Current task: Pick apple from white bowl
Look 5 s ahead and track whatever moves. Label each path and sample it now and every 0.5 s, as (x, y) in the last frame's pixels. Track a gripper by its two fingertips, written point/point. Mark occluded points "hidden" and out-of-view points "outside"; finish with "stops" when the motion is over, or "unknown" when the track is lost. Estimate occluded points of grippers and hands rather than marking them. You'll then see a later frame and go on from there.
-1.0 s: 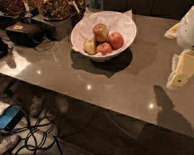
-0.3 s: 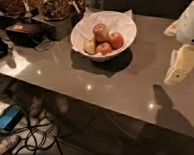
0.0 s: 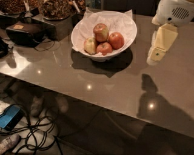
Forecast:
robot gripper with yellow fingers: (151, 63)/(152, 22) (148, 61)/(151, 19) (134, 53)/(140, 12) (113, 40)/(121, 6) (103, 34)/(111, 4) (98, 32)/(107, 4) (93, 29)/(102, 4) (92, 31)/(100, 7) (90, 33)/(99, 10) (90, 36)/(98, 14) (91, 38)/(99, 17)

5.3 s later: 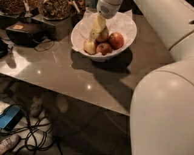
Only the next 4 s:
red and green apple: (101, 33) (101, 33) (101, 33) (101, 33) (101, 33) (101, 33) (101, 30) (100, 27) (99, 16)
robot gripper with yellow fingers: (92, 40)/(100, 19) (92, 41)/(101, 20) (93, 42)/(101, 22) (93, 43)/(101, 24) (94, 42)/(101, 25) (95, 41)/(101, 27) (95, 39)/(101, 25) (94, 35)/(100, 20) (94, 25)/(100, 10)

